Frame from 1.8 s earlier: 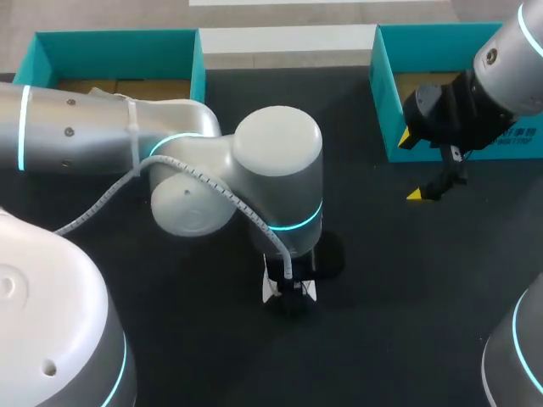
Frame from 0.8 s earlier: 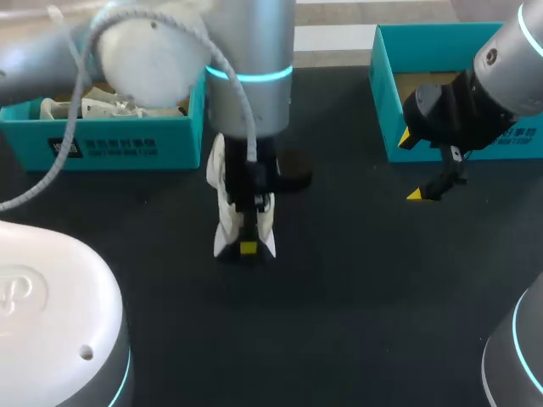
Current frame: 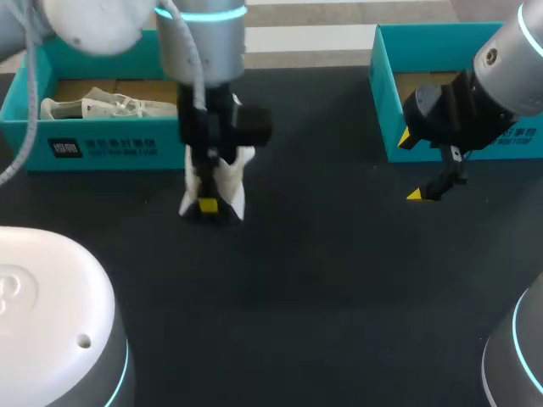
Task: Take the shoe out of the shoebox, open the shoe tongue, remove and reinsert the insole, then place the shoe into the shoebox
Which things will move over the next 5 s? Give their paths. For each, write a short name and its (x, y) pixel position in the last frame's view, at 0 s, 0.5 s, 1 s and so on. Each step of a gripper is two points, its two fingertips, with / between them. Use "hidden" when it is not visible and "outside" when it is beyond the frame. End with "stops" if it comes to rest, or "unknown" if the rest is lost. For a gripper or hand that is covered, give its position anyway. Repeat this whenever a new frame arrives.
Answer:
beige sneaker: (216, 144) (164, 103) (99, 61) (99, 56) (86, 47) (68, 25) (53, 10) (57, 9) (62, 13) (67, 23) (73, 33)
robot's left gripper: (209, 206)/(208, 212) (150, 153)/(147, 158) (80, 97)/(77, 100) (76, 86)/(73, 89) (57, 77)/(53, 79) (37, 54)/(33, 57) (26, 34)/(22, 37) (27, 34)/(22, 37) (8, 25)/(1, 26) (0, 17)/outside outside

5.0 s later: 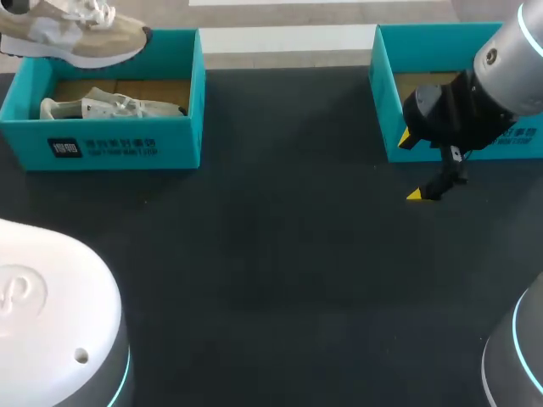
beige sneaker: (73, 33) (88, 36) (97, 42) (104, 47) (109, 60) (115, 71) (118, 78) stops
robot's left gripper: outside (15, 34)/(8, 32) (27, 43)/(19, 42) (38, 46)/(30, 45) (42, 62)/(35, 61) (53, 75)/(46, 74) (58, 84)/(52, 83) (60, 88)/(53, 88) (76, 83)/(44, 81) (66, 63)/(44, 63) (64, 60)/(24, 61)

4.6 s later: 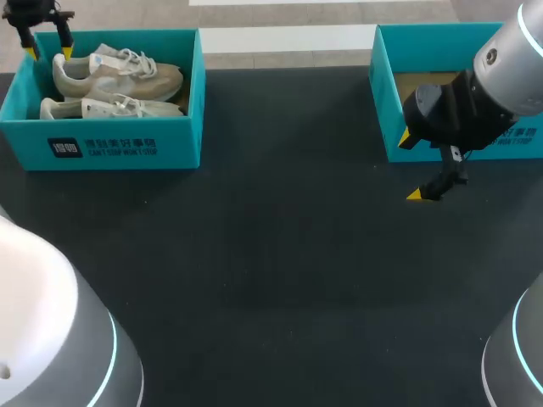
white sneaker with black logo: (112, 120) (112, 120) (112, 120) (112, 120) (112, 120) (112, 120) (112, 120) (112, 120) (102, 115) (87, 92) (77, 65)
robot's left gripper: (66, 62)/(40, 62) (63, 61)/(24, 63) (52, 75)/(11, 75) (50, 96)/(30, 95) (57, 110)/(38, 108) (54, 121)/(35, 119) (56, 130)/(36, 128) (52, 138)/(41, 137) (42, 130)/(33, 128) (18, 93)/(8, 91) (2, 59)/outside

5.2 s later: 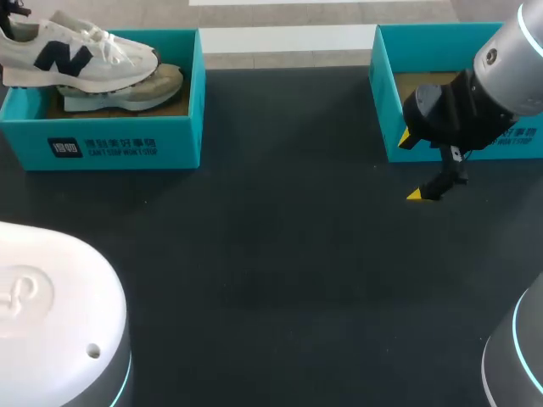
white sneaker with black logo: (75, 56) (81, 50) (98, 53) (123, 79) (128, 93) (178, 118) (224, 147) (230, 152) (256, 180) (278, 206) (299, 230)
robot's left gripper: (1, 59)/outside (1, 59)/outside (22, 60)/(11, 59) (45, 103)/(34, 102) (47, 107)/(36, 106) (91, 133)/(80, 133) (145, 174)/(134, 175) (145, 176)/(133, 177) (166, 194)/(155, 194) (201, 218)/(191, 217) (221, 237)/(211, 236)

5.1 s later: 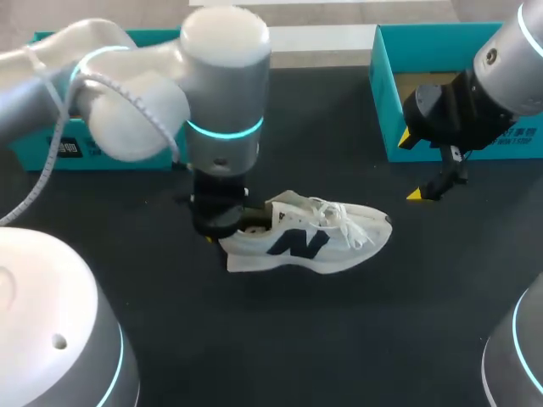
white sneaker with black logo: (303, 235) (310, 256) stops
robot's left gripper: (222, 241)/(212, 241) (232, 260)/(223, 259) (236, 269)/(226, 268) (261, 254)/(217, 256) (230, 236)/(185, 256) (212, 229)/(174, 261) (195, 216)/(174, 258) (192, 220)/(177, 264) (199, 242)/(193, 284) (208, 249)/(206, 289) (209, 248)/(207, 288)

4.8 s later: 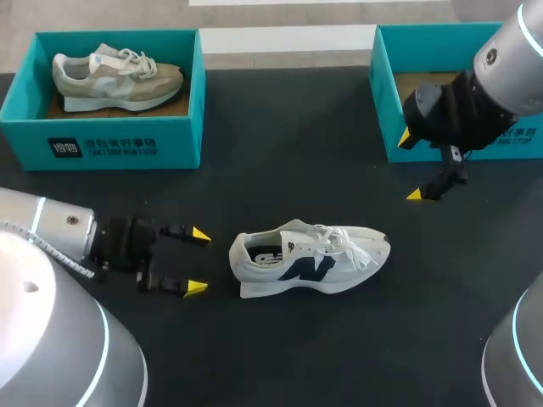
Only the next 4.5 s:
robot's left gripper: (208, 248)/(206, 288) (224, 248)/(223, 289) (241, 250)/(243, 290) (254, 251)/(258, 292) (259, 254)/(263, 289) stops
robot's right gripper: (412, 201)/(404, 154) (412, 201)/(404, 154) (412, 201)/(404, 154) (412, 201)/(404, 154) (412, 201)/(404, 154) (412, 201)/(404, 154) (379, 192)/(393, 151) (366, 184)/(402, 154) (333, 210)/(381, 193) (303, 226)/(348, 208)

